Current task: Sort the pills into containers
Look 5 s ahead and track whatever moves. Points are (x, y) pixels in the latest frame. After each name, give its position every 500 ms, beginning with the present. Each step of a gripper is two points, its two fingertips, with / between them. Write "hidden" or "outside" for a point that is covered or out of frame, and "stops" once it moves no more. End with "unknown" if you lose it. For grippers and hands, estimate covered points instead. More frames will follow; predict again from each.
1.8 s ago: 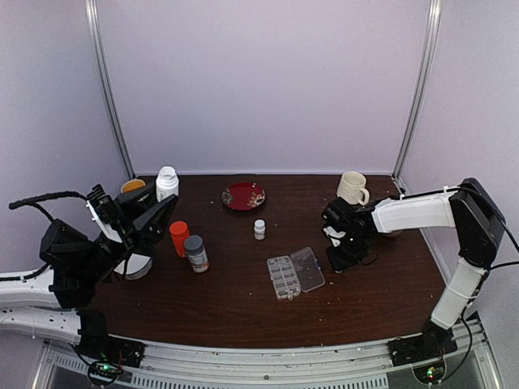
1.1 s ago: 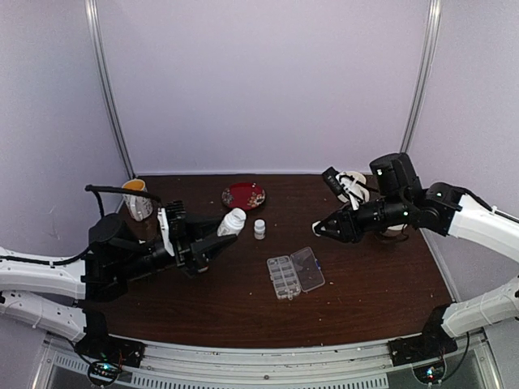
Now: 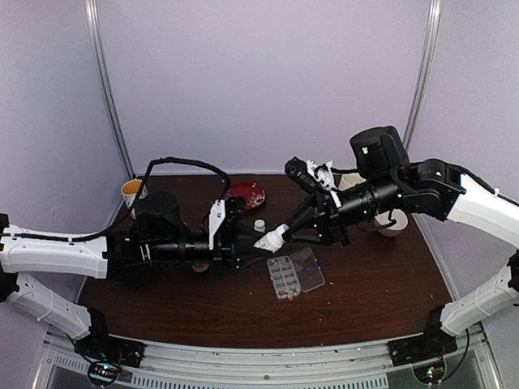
white pill bottle: (268, 241) (268, 250) (266, 250) (269, 256) (271, 262) (265, 253) (259, 244) (255, 236) (257, 241) (263, 231) (267, 239)
white bottle cap: (283, 232) (281, 239) (281, 240) (283, 248) (284, 256) (278, 246) (271, 236) (267, 230) (270, 239) (276, 228) (280, 235)
left gripper: (263, 235)/(272, 254) (261, 243)/(272, 262) (260, 243)/(270, 262) (262, 251)/(270, 268) (264, 257)/(269, 274) (258, 248)/(265, 266) (252, 238)/(260, 256) (251, 229)/(257, 246) (256, 232)/(258, 251) (260, 223)/(265, 241) (263, 232)/(269, 250)
right gripper: (284, 237)/(285, 225) (282, 245)/(282, 233) (282, 246)/(282, 233) (285, 255)/(281, 241) (287, 264)/(280, 248) (280, 254)/(275, 238) (273, 244)/(270, 228) (266, 233)/(269, 225) (271, 236)/(276, 231) (300, 227)/(301, 213) (303, 265)/(298, 221)

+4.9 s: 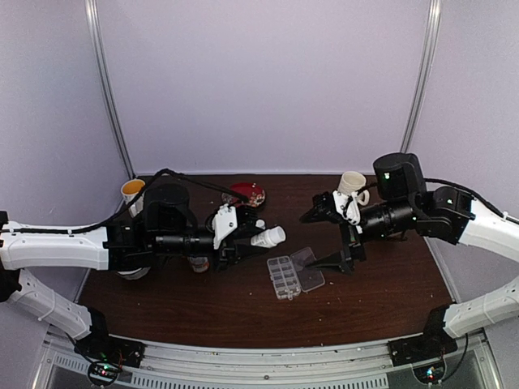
white pill bottle: (266, 238) (269, 242) (272, 245) (272, 246) (272, 246) (272, 246) (272, 246) (268, 245) (261, 249) stops
white bottle cap: (279, 234) (283, 238) (286, 241) (286, 241) (286, 241) (286, 241) (285, 241) (282, 239) (275, 247) stops
left gripper: (262, 231)/(268, 250) (265, 234)/(271, 253) (268, 237)/(274, 257) (268, 237)/(274, 257) (268, 237)/(274, 257) (268, 237)/(274, 257) (268, 237)/(274, 258) (265, 236)/(270, 256) (261, 240)/(262, 259) stops
right gripper: (305, 267)/(300, 220) (295, 260)/(290, 226) (285, 254)/(281, 232) (285, 254)/(280, 232) (285, 252)/(281, 228) (286, 251)/(281, 226) (285, 250)/(281, 232) (281, 247)/(281, 231) (271, 247)/(275, 241) (288, 246)/(275, 231) (295, 251)/(286, 223)

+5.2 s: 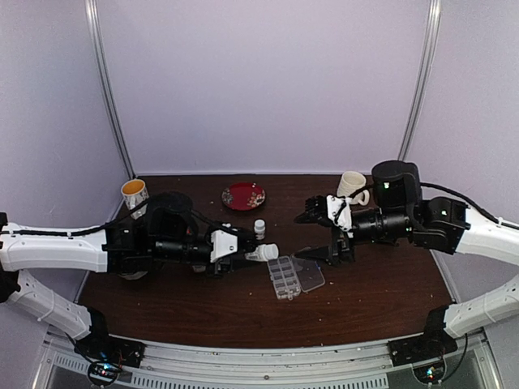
white pill bottle: (260, 254) (261, 255) (261, 256) (261, 256) (261, 256) (258, 255) (256, 254) (292, 241) (334, 238) (341, 242) (339, 243)
white bottle cap: (273, 251) (274, 253) (274, 254) (273, 255) hidden (271, 251) (269, 251) (302, 236) (339, 232) (343, 236) (341, 237)
left gripper: (259, 245)/(260, 263) (260, 246)/(261, 265) (260, 247)/(262, 266) (260, 247)/(262, 267) (260, 247)/(262, 266) (257, 246)/(260, 265) (254, 245)/(257, 265) (245, 220)/(256, 253) (247, 189)/(260, 232) (254, 196)/(264, 223) (260, 209)/(263, 224)
right gripper: (295, 255)/(294, 220) (284, 260)/(281, 229) (276, 264)/(273, 239) (272, 264)/(270, 243) (270, 264)/(269, 245) (268, 262)/(268, 244) (265, 258)/(267, 244) (297, 241)/(302, 230) (334, 234)/(342, 229) (335, 236)/(347, 232) (337, 216)/(337, 209)

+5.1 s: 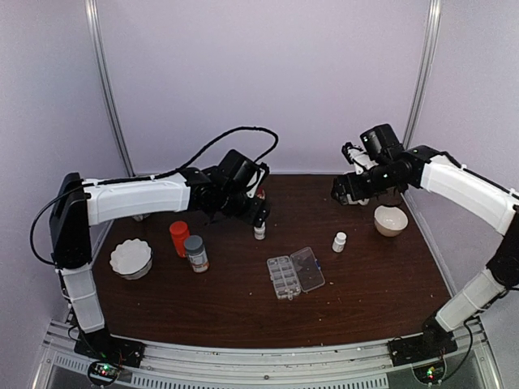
white labelled pill bottle: (259, 231) (259, 231) (259, 231) (259, 226) (271, 205) (286, 198) (294, 195) (292, 193) (289, 197) (286, 201) (289, 220)
white bottle cap: (259, 224) (259, 224) hidden hidden (270, 187) (278, 189) (284, 186) (281, 185) (277, 190) (273, 195) (276, 215)
left gripper: (261, 210)/(260, 226) (270, 204)/(266, 221) (254, 224)/(265, 227) (254, 218)/(264, 222) (266, 193)/(269, 201) (280, 184)/(279, 193) (285, 182)/(284, 190) (283, 181)/(281, 188) (280, 185)/(278, 192) (277, 189)/(274, 195) (261, 189)/(260, 220)
right gripper: (341, 202)/(332, 194) (349, 207)/(341, 197) (353, 206)/(345, 195) (349, 206)/(344, 198) (331, 210)/(339, 210) (319, 206)/(327, 200) (308, 204)/(314, 189) (297, 207)/(306, 191) (290, 210)/(299, 193) (283, 212)/(293, 194) (289, 231)/(297, 214)

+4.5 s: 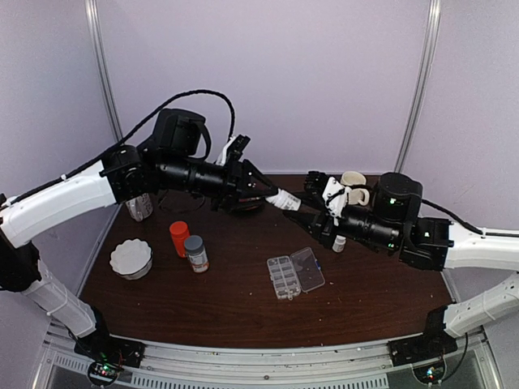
white labelled pill bottle: (285, 201) (289, 221) (291, 237) (288, 243) (285, 241) (285, 241) (290, 226) (283, 218) (288, 221) (297, 232) (306, 258)
white bottle cap: (272, 195) (276, 216) (277, 233) (274, 239) (271, 237) (270, 237) (275, 221) (270, 214) (266, 214) (250, 207) (225, 204)
left gripper: (277, 189)/(274, 195) (260, 189)/(258, 221) (259, 201)/(253, 248) (274, 220)/(261, 261) (275, 226)/(266, 252) (277, 228)/(271, 248) (278, 213)/(275, 230) (273, 209)/(273, 216) (271, 208)/(266, 218) (256, 201)/(251, 211) (229, 200)/(230, 209)
right gripper: (283, 212)/(293, 194) (289, 232)/(297, 216) (293, 249)/(299, 232) (291, 253)/(297, 237) (287, 251)/(295, 235) (286, 251)/(295, 235) (290, 238)/(297, 218) (286, 229)/(291, 209) (290, 232)/(293, 212) (298, 243)/(302, 224) (305, 268)/(313, 252)

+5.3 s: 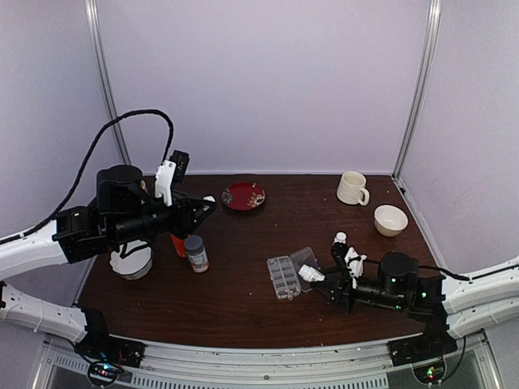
white labelled pill bottle: (312, 276) (308, 280) (302, 283) stops
white bottle cap: (208, 202) (221, 212) (232, 225) (239, 235) (242, 238) stops
left gripper: (211, 199)/(215, 207) (224, 209)/(227, 217) (235, 222)/(238, 230) (242, 232)/(245, 239) (244, 235)/(247, 242) stops
right gripper: (311, 284)/(320, 271) (306, 288)/(316, 276) (300, 290)/(310, 278) stops

